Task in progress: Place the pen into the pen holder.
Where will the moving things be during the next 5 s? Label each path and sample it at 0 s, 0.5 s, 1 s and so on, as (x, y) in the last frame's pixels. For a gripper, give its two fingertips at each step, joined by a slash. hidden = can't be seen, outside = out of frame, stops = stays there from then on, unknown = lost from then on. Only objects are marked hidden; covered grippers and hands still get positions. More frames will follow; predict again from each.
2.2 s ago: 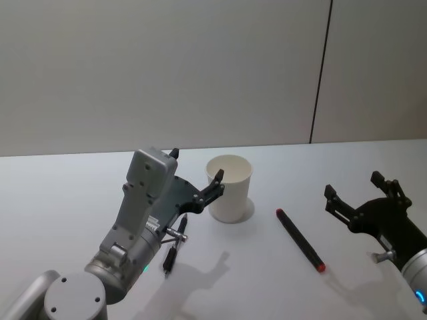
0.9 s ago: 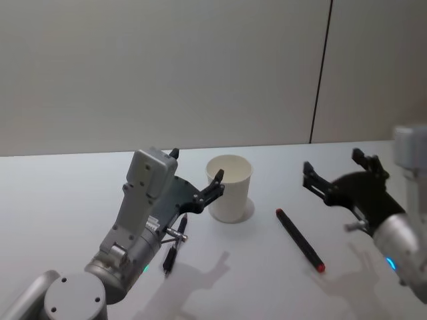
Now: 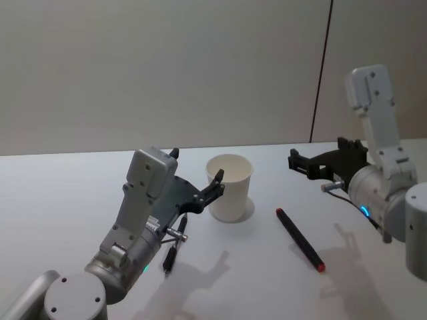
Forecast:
robot's right gripper: (294, 155)/(338, 142) (284, 173)/(326, 160) (283, 196)/(325, 184) (291, 209)/(333, 199) (290, 209)/(331, 201) (281, 211)/(319, 203) (272, 217)/(308, 208) (267, 223)/(302, 213) (267, 224)/(293, 216) (275, 222)/(285, 219) (280, 220)/(286, 218)

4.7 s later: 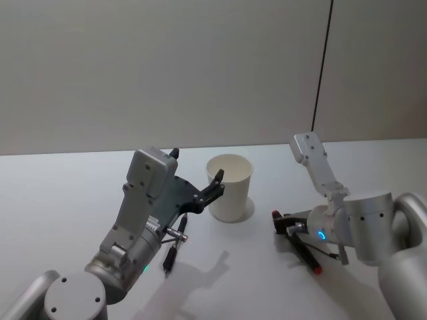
black marker with red ends: (296, 242) (300, 227) (304, 211) (304, 180) (293, 152) (265, 125) (230, 110) (221, 117) (220, 126) (222, 129) (226, 164)
robot's right gripper: (278, 222)/(284, 220) (282, 213)/(288, 211) (286, 188)/(293, 186) (286, 157)/(293, 154) (274, 127)/(281, 123) (238, 96)/(245, 91) (204, 87)/(210, 81) (197, 95)/(203, 89) (197, 104)/(203, 98) (199, 107)/(205, 102) (196, 112)/(211, 99)

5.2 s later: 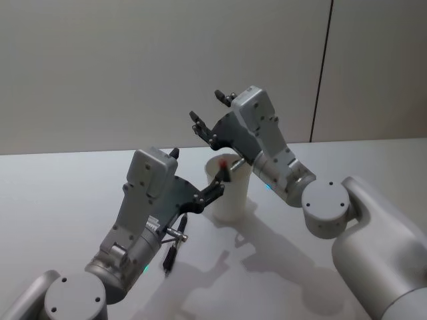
black marker with red ends: (229, 188) (228, 188) (222, 187) stops
robot's left gripper: (175, 154)/(218, 175) (175, 154)/(218, 175) (175, 154)/(218, 175) (175, 154)/(218, 175) (175, 154)/(218, 175) (175, 154)/(218, 175) (175, 154)/(218, 175) (175, 154)/(218, 175) (174, 155)/(216, 176) (153, 167)/(195, 185) (142, 180)/(182, 198)
robot's right gripper: (193, 115)/(215, 96) (190, 120)/(223, 91) (198, 115)/(233, 86) (224, 109)/(263, 82) (253, 115)/(298, 90) (279, 134)/(327, 115) (298, 155)/(347, 139) (305, 163)/(354, 148) (307, 165)/(357, 151) stops

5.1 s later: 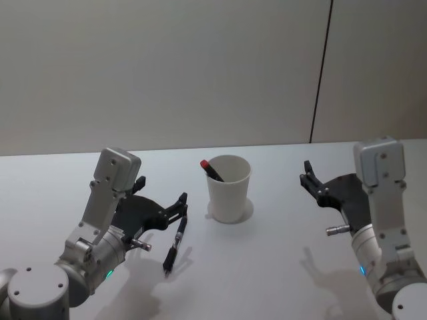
robot's left gripper: (142, 182)/(182, 199) (139, 195)/(178, 211) (133, 200)/(174, 214) (130, 203)/(171, 216) (132, 214)/(173, 226) (134, 225)/(175, 237) (142, 235)/(182, 248) (147, 244)/(186, 258) (152, 247)/(191, 261) (161, 252)/(189, 260) (172, 256)/(181, 258)

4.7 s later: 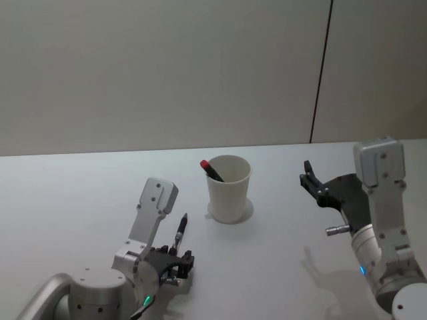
black ballpoint pen: (175, 245) (184, 245) (181, 233) (160, 199) (138, 164) (115, 131) (129, 120) (154, 117) (181, 122) (207, 137) (224, 153)
robot's left gripper: (165, 253)/(186, 259) (173, 256)/(180, 258) (169, 246)/(177, 248) (155, 217)/(163, 219) (122, 181)/(131, 182) (107, 154)/(116, 155) (119, 144)/(129, 145) (143, 143)/(151, 145) (166, 149)/(174, 153) (190, 162)/(196, 169) (207, 178)/(212, 187)

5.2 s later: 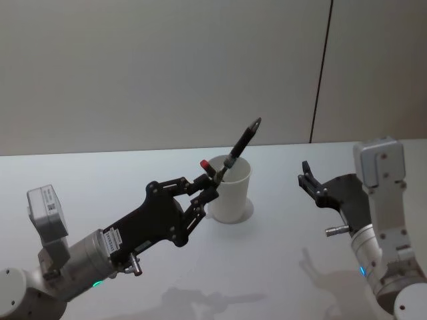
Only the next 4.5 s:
black ballpoint pen: (230, 160) (234, 166) (235, 168) stops
robot's right gripper: (306, 167)/(355, 152) (289, 170)/(338, 151) (275, 181)/(322, 156) (263, 199)/(306, 167) (258, 202)/(298, 166) (260, 181)/(299, 148) (249, 165)/(285, 136) (232, 159)/(265, 133) (215, 162)/(240, 143) (215, 162)/(226, 153)

